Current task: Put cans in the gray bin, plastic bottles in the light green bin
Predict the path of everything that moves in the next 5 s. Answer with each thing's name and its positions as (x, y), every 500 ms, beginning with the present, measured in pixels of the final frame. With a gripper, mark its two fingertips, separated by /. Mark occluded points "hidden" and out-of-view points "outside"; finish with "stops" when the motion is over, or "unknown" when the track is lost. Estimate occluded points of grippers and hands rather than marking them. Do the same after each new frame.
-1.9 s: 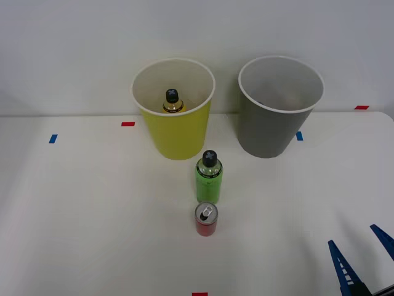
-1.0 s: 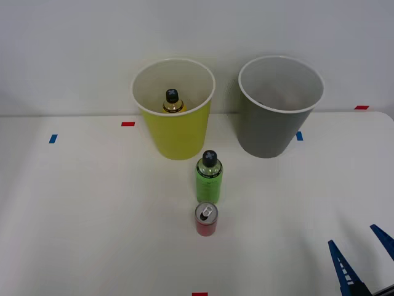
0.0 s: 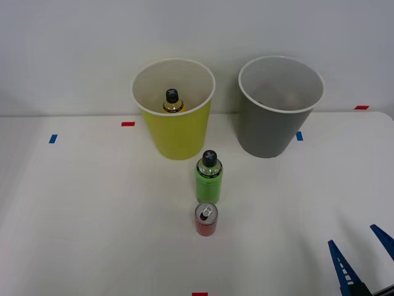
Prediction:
robot's right gripper: (334, 245)/(373, 231) (334, 245)/(373, 231) (314, 247)/(349, 233) (296, 247)/(333, 229) (281, 254)/(316, 230) (249, 254)/(285, 227) (217, 243)/(253, 217) (200, 230)/(235, 207) (195, 225)/(229, 202) (189, 218)/(222, 197) (189, 216)/(223, 195)

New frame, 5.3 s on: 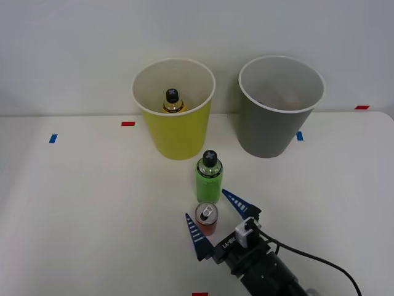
red soda can: (206, 220) (206, 220) (209, 217) (212, 217) (223, 208) (248, 174) (278, 115) (292, 44) (292, 41) (291, 42) (288, 56)
robot's right gripper: (190, 216)/(223, 194) (189, 223)/(222, 198) (199, 215)/(211, 206) (204, 210)/(207, 208) (217, 205)/(220, 203) (253, 163)/(256, 162) (275, 104)/(278, 104) (291, 31)/(294, 33) (287, 20)/(290, 22) (292, 31)/(295, 31) (279, 34)/(301, 36)

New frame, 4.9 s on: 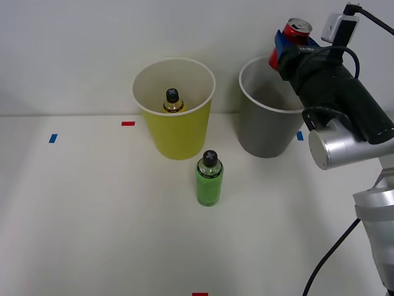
red soda can: (290, 46) (283, 82) (277, 117) stops
robot's right gripper: (283, 35)/(297, 36) (269, 32)/(308, 38) (269, 32)/(307, 38) (272, 28)/(310, 34) (296, 59)/(337, 62) (313, 115)/(360, 113) (317, 158)/(366, 156) (331, 196)/(383, 192) (341, 234)/(390, 231) (347, 254)/outside (353, 260)/outside

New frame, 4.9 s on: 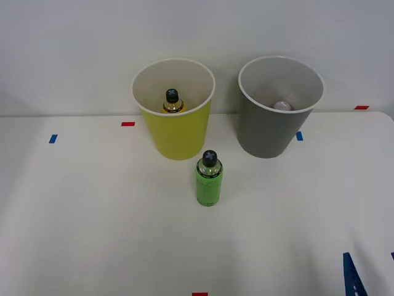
robot's right gripper: (350, 258)/(393, 258) (349, 263)/(391, 256) (343, 263)/(388, 249) (345, 260)/(386, 245) (341, 257)/(381, 242) (340, 254)/(379, 241) (338, 255)/(378, 246) (344, 252)/(386, 249) (351, 251)/(393, 248) (338, 250)/(379, 241) (340, 252)/(382, 243)

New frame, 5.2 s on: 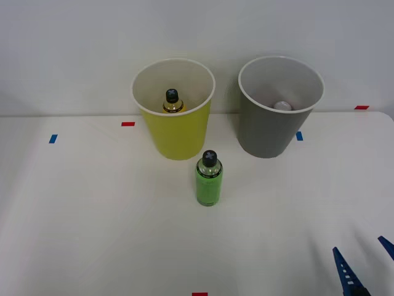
robot's right gripper: (338, 252)/(380, 242) (343, 251)/(384, 242) (342, 255)/(383, 246) (339, 255)/(380, 246) (335, 257)/(375, 246) (332, 261)/(374, 247) (334, 264)/(376, 251) stops

